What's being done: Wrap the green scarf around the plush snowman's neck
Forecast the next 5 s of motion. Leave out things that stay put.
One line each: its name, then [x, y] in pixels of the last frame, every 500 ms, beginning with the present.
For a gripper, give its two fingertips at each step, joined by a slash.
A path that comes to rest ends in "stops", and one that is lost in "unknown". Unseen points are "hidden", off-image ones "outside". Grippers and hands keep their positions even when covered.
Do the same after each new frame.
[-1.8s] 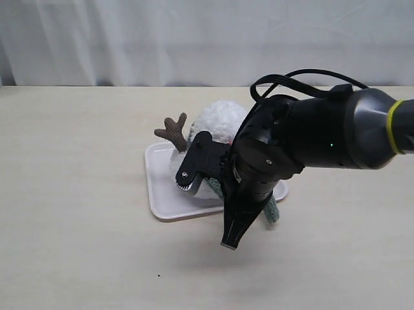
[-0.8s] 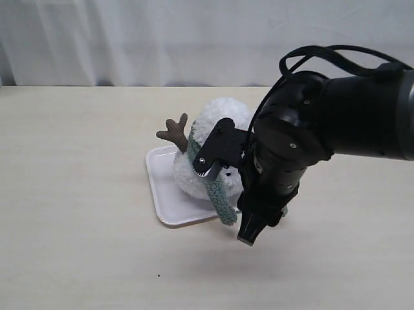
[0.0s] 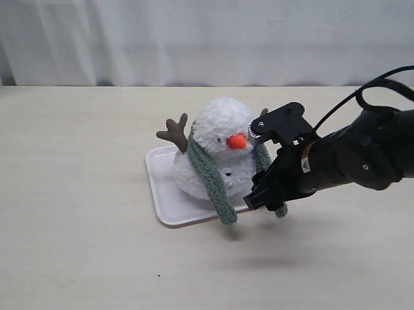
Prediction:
robot's right gripper: [256, 194]/[287, 175] [264, 191]/[267, 189] [257, 192]/[259, 191] [249, 190]/[253, 190] [237, 183]/[264, 183] [250, 154]/[278, 148] [294, 109]/[325, 101] [376, 84]/[405, 72] outside outside outside

